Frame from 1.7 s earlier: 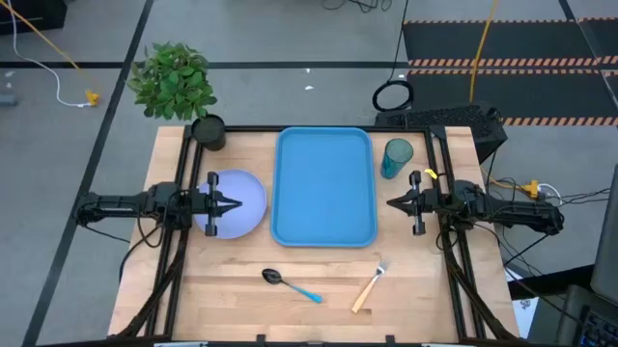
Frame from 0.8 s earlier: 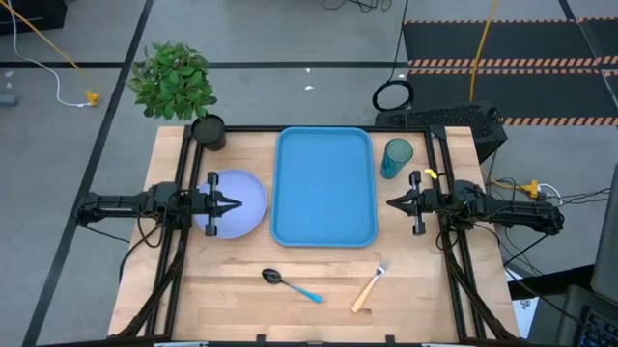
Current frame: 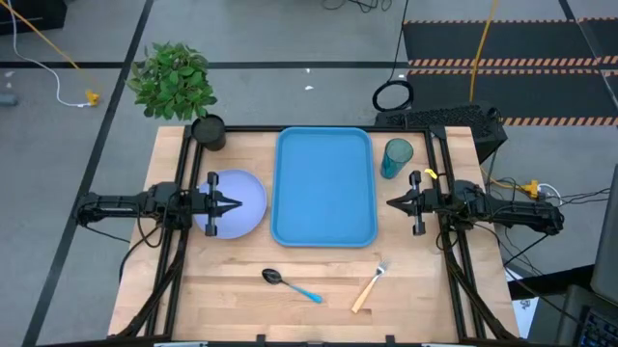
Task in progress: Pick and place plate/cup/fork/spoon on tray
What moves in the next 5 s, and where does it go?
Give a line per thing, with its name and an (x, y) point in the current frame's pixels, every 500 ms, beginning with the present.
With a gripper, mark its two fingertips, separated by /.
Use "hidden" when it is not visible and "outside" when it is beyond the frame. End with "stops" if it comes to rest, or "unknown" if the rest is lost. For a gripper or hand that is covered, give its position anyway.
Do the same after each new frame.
teal translucent cup: (396, 158) (396, 158) (396, 158) (396, 158) (396, 158) (396, 158) (396, 158) (396, 158) (396, 158) (395, 158) (384, 148)
robot's right gripper: (386, 205)/(386, 205) (386, 205)/(386, 205) (386, 205)/(386, 205) (399, 185)/(399, 185) (409, 150)/(409, 150) (389, 139)/(389, 139) (391, 146)/(391, 146) (391, 157)/(392, 154) (392, 171)/(395, 161) (391, 169)/(393, 160) (388, 158)/(388, 157)

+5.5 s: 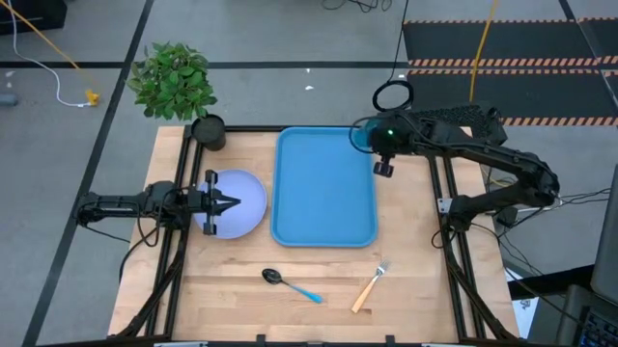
teal translucent cup: (370, 136) (362, 128) stops
robot's left gripper: (241, 201)/(241, 203) (241, 201)/(241, 203) (241, 199)/(241, 200) (241, 198)/(241, 200) (241, 198)/(241, 199) (241, 198)/(241, 199) (240, 197)/(240, 199) (236, 192)/(236, 193) (253, 201)/(253, 203) (262, 254)/(262, 256) (239, 254)/(239, 255)
robot's right gripper: (372, 144)/(372, 144) (358, 141)/(358, 141) (361, 137)/(361, 137) (362, 138)/(362, 138) (356, 138)/(356, 135) (353, 133)/(355, 128) (351, 126)/(354, 118) (355, 141)/(360, 130) (354, 196)/(356, 185) (354, 210)/(355, 199) (351, 208)/(353, 198)

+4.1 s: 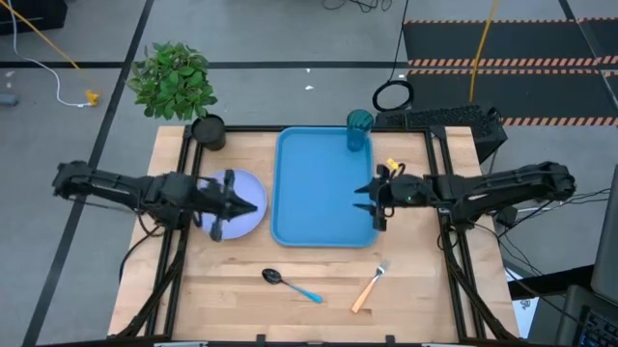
lavender plate: (231, 203) (231, 203) (231, 203) (232, 203) (232, 203) (234, 202) (241, 197) (266, 185) (299, 178) (315, 178) (324, 177)
robot's left gripper: (259, 210)/(259, 211) (258, 261)/(258, 263) (238, 251)/(238, 253) (234, 233)/(235, 244) (230, 233)/(230, 239) (230, 237)/(230, 237) (235, 233)/(235, 233) (253, 221)/(253, 221) (279, 210)/(279, 210) (301, 210)/(301, 210) (306, 206)/(306, 207)
robot's right gripper: (353, 203)/(355, 192) (353, 210)/(354, 199) (351, 207)/(353, 196) (349, 203)/(351, 191) (349, 202)/(350, 190) (348, 202)/(350, 190) (348, 201)/(350, 189) (360, 182)/(364, 170) (371, 168)/(377, 156) stops

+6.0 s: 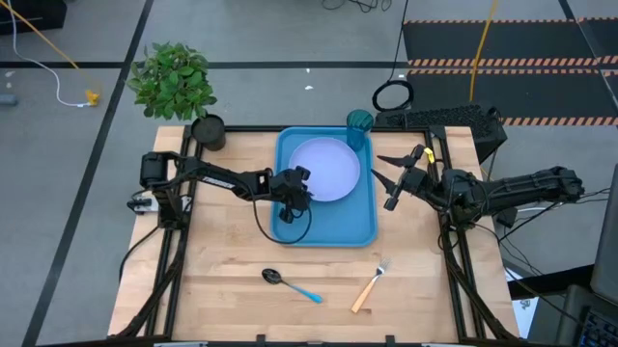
fork with peach handle: (370, 286) (370, 286) (370, 286) (370, 286) (370, 286) (370, 286) (370, 286) (368, 280) (359, 262) (350, 244) (337, 227)
robot's left gripper: (313, 195)/(311, 200) (316, 194)/(314, 204) (314, 220)/(313, 231) (312, 237)/(313, 249) (317, 246)/(319, 258) (328, 247)/(329, 260) (329, 242)/(330, 255) (328, 242)/(330, 255) (328, 245)/(329, 257) (296, 233)/(299, 245) (286, 211)/(291, 221)
robot's right gripper: (372, 168)/(379, 157) (369, 176)/(374, 165) (362, 226)/(362, 215) (379, 271)/(376, 260) (378, 284)/(373, 273) (378, 288)/(373, 276) (376, 284)/(372, 274) (373, 279)/(373, 277) (372, 280)/(372, 280) (358, 251)/(358, 250) (340, 224)/(340, 223)

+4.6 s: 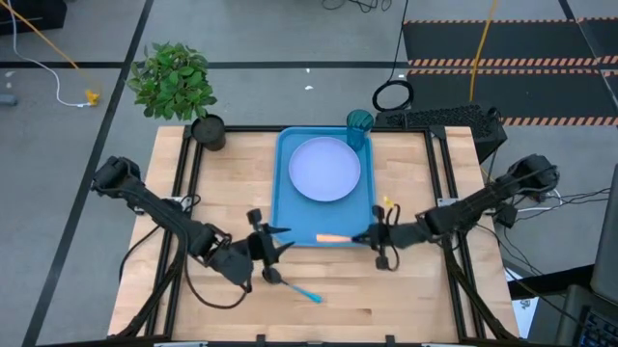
fork with peach handle: (349, 240) (335, 224) (327, 214) stops
robot's left gripper: (292, 229)/(295, 241) (287, 210)/(291, 220) (287, 205)/(291, 216) (288, 203)/(292, 214) (288, 203)/(292, 214) (291, 204)/(295, 214) (295, 211)/(299, 222) (296, 249)/(297, 261) (294, 277)/(293, 289) (285, 274)/(285, 285) (290, 282)/(287, 292)
robot's right gripper: (353, 241)/(353, 240) (337, 222)/(337, 222) (330, 214)/(330, 213) (331, 211)/(331, 211) (333, 211)/(333, 209) (333, 211)/(333, 208) (347, 211)/(347, 208) (355, 232)/(355, 228) (353, 241)/(353, 238) (348, 254)/(348, 250) (346, 257)/(345, 253)

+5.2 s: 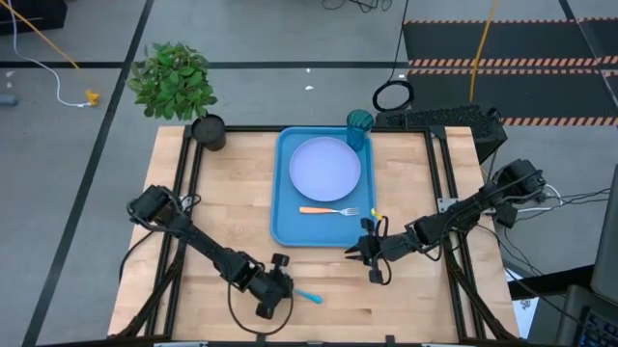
spoon with blue handle: (292, 288) (296, 281) (304, 261) (308, 242) (315, 238) (316, 233) (315, 229) (314, 225) stops
robot's left gripper: (290, 286)/(289, 290) (295, 283)/(295, 283) (302, 264)/(302, 264) (308, 234)/(308, 235) (314, 239)/(314, 239) (315, 233)/(315, 234) (320, 224)/(321, 231) (324, 219)/(326, 229) (328, 225)/(328, 226) (318, 208)/(319, 208) (328, 186)/(328, 186)
robot's right gripper: (345, 257)/(345, 253) (343, 255)/(343, 251) (341, 245)/(341, 241) (336, 237)/(336, 233) (335, 239)/(337, 232) (334, 228)/(334, 227) (329, 224)/(329, 224) (326, 221)/(326, 221) (326, 222)/(326, 221) (336, 213)/(337, 204) (335, 206)/(339, 197)

